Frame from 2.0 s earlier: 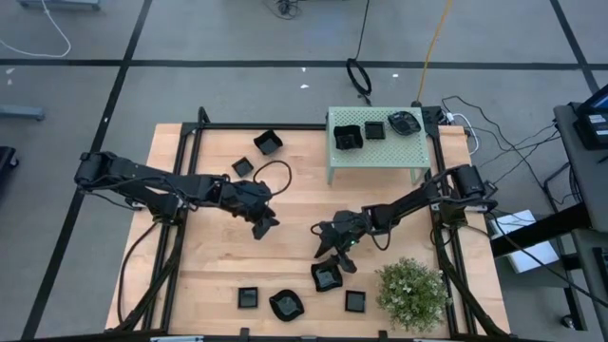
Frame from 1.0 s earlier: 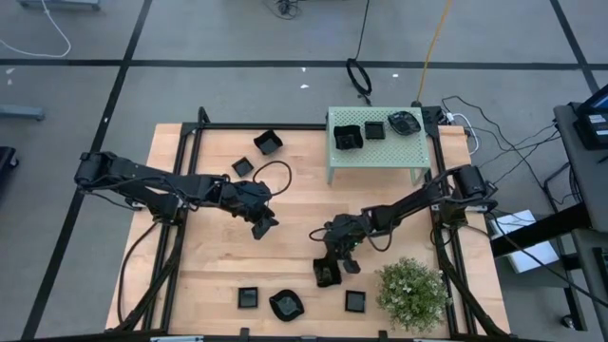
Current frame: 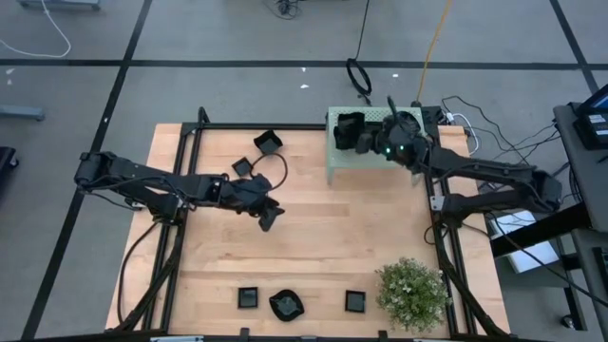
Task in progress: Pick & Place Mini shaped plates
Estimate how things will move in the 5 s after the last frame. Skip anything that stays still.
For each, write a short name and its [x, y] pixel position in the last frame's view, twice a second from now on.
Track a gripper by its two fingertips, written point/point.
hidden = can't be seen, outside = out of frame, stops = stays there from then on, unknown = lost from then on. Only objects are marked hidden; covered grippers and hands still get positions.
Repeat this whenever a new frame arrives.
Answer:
black wavy-edged dish: [351, 124] [348, 126] [346, 129] [345, 135] stops
green potted plant: [412, 294] [412, 294] [412, 294] [412, 294] [412, 294] [417, 298] [421, 302] [424, 303] stops
robot's left gripper: [281, 205]/[285, 211] [284, 195]/[288, 201] [283, 191]/[288, 196] [284, 194]/[289, 199] [285, 196]/[288, 203] [285, 203]/[287, 210] [284, 203]/[287, 210] [283, 203]/[286, 211] stops
robot's right gripper: [359, 130]/[359, 130] [357, 129]/[357, 129] [356, 130]/[358, 130] [355, 130]/[361, 128] [340, 203]/[341, 196] [362, 282]/[358, 274] [359, 292]/[354, 283] [356, 297]/[350, 288] [356, 297]/[351, 290] stops

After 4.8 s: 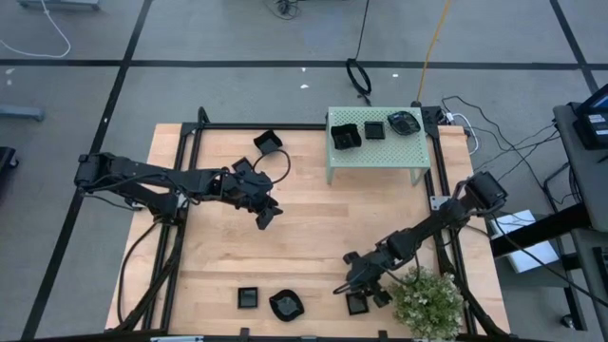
small black square plate: [357, 303] [356, 301] [346, 255] [368, 143] [372, 134] [376, 125] stops
robot's left gripper: [279, 205]/[283, 212] [279, 205]/[283, 212] [280, 204]/[283, 212] [280, 199]/[283, 206] [289, 183]/[294, 189] [290, 177]/[294, 182] [289, 175]/[294, 180] [289, 175]/[294, 180] [290, 178]/[295, 183] [247, 249]/[249, 257] [248, 286]/[244, 297]
robot's right gripper: [356, 299]/[352, 293] [351, 295]/[351, 294] [344, 248]/[344, 248] [373, 140]/[373, 140] [385, 123]/[385, 123] [383, 122]/[383, 122] [381, 126]/[382, 126] [382, 125]/[383, 125] [371, 108]/[378, 104] [358, 124]/[362, 117] [358, 125]/[362, 118]

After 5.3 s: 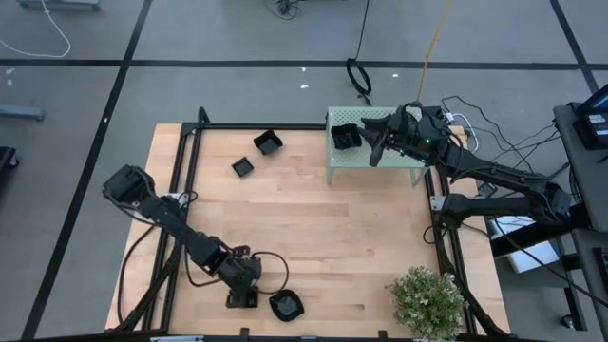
small black square plate: [248, 297] [248, 295] [275, 251] [310, 219] [321, 214] stops
robot's left gripper: [252, 281]/[251, 291] [252, 287]/[252, 287] [278, 244]/[278, 245] [311, 206]/[311, 207] [322, 207]/[322, 207] [320, 201]/[320, 204] [303, 184]/[304, 189] [291, 171]/[293, 177] [285, 167]/[287, 172] [283, 170]/[285, 176] [280, 173]/[282, 178]
robot's right gripper: [357, 127]/[361, 120] [357, 131]/[361, 124] [357, 131]/[361, 125] [357, 131]/[361, 125] [357, 132]/[361, 125] [356, 135]/[360, 128] [338, 159]/[341, 152] [334, 177]/[341, 172] [331, 199]/[338, 198] [323, 207]/[329, 205] [326, 209]/[328, 208]

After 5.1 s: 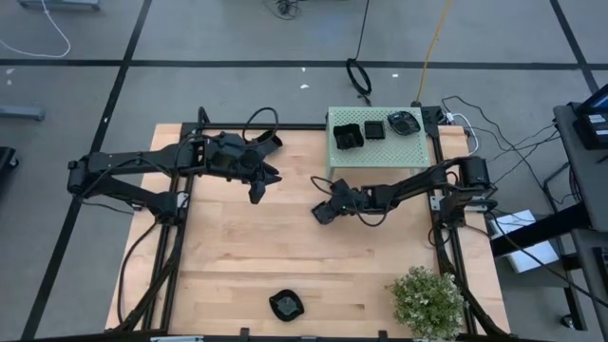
small black square plate: [323, 213] [322, 209] [338, 170] [361, 137] [374, 125] stops
robot's left gripper: [280, 173]/[282, 178] [280, 173]/[282, 178] [280, 173]/[282, 178] [280, 173]/[282, 178] [280, 169]/[282, 175] [279, 169]/[282, 174] [279, 169]/[281, 174] [249, 161]/[253, 166] [244, 168]/[249, 172] stops
robot's right gripper: [326, 209]/[326, 209] [320, 204]/[320, 204] [334, 164]/[334, 164] [371, 126]/[371, 126] [379, 121]/[379, 121] [380, 119]/[381, 119] [379, 112]/[384, 111] [369, 108]/[374, 105] [366, 112]/[371, 107] stops

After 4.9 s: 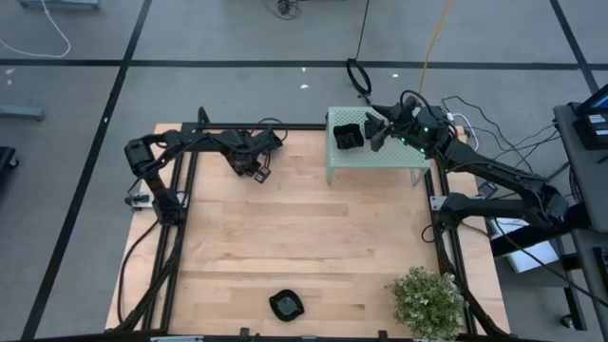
small black square plate: [242, 167] [244, 170] hidden [312, 207] [311, 210] [312, 208] [312, 208] [313, 208] [314, 211] [316, 211] [327, 180]
robot's left gripper: [246, 167]/[250, 171] [251, 176]/[251, 177] [294, 201]/[295, 202] [316, 214]/[315, 215] [315, 214]/[315, 216] [306, 186]/[307, 196] [283, 150]/[289, 159] [266, 141]/[273, 148] stops
robot's right gripper: [366, 112]/[372, 106] [366, 113]/[372, 107] [366, 113]/[372, 107] [364, 114]/[370, 109] [350, 138]/[353, 131] [343, 162]/[346, 157] [329, 192]/[334, 190] [316, 201]/[321, 200] [317, 206]/[321, 205] [316, 211]/[316, 211] [323, 170]/[323, 170]

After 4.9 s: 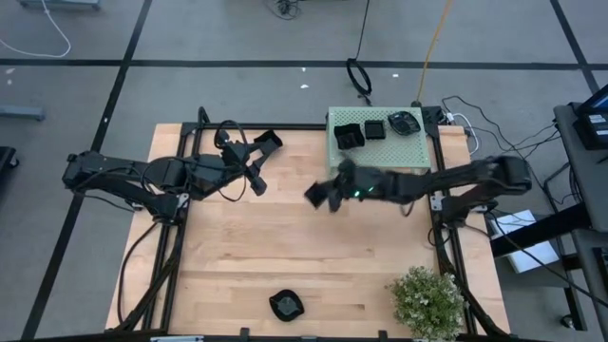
small black square plate: [316, 195] [371, 123] [375, 125] stops
black wavy-edged dish: [268, 143] [268, 143] [268, 143] [268, 143] [268, 143] [268, 143] [268, 143] [270, 145] [278, 155] [287, 162] [287, 163]
robot's left gripper: [266, 142]/[272, 150] [266, 142]/[272, 150] [266, 142]/[272, 150] [266, 142]/[272, 150] [265, 143]/[272, 150] [277, 154]/[283, 159] [271, 148]/[276, 152] [268, 148]/[273, 152] [276, 156]/[281, 159] [291, 165]/[295, 167] [292, 155]/[300, 166]
robot's right gripper: [316, 187]/[316, 187] [376, 118]/[376, 118] [382, 118]/[382, 118] [380, 119]/[381, 119] [381, 111]/[389, 109] [390, 95]/[399, 91] [390, 95]/[399, 91] stops

